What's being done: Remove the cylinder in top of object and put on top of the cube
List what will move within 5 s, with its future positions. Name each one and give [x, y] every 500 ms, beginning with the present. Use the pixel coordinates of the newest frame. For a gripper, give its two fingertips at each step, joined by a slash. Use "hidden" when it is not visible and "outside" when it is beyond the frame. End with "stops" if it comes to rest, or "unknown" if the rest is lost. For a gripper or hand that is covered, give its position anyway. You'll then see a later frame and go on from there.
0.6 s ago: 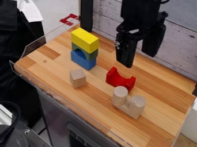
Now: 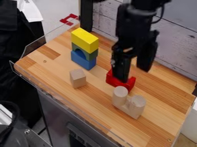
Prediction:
wooden cylinder: [120, 96] [120, 96] [120, 96] [119, 96] [109, 87] [95, 75] [85, 66] [81, 62] [77, 63] [78, 68] [78, 69]
black robot gripper: [123, 81]/[143, 70] [121, 89]/[138, 78] [120, 97]/[134, 87] [119, 105]/[130, 95] [108, 97]/[119, 88] [94, 85]/[106, 76] [84, 76]/[97, 68] [79, 71]/[92, 63] [75, 72]/[88, 64] [76, 77]/[89, 70] [76, 78]/[89, 70]

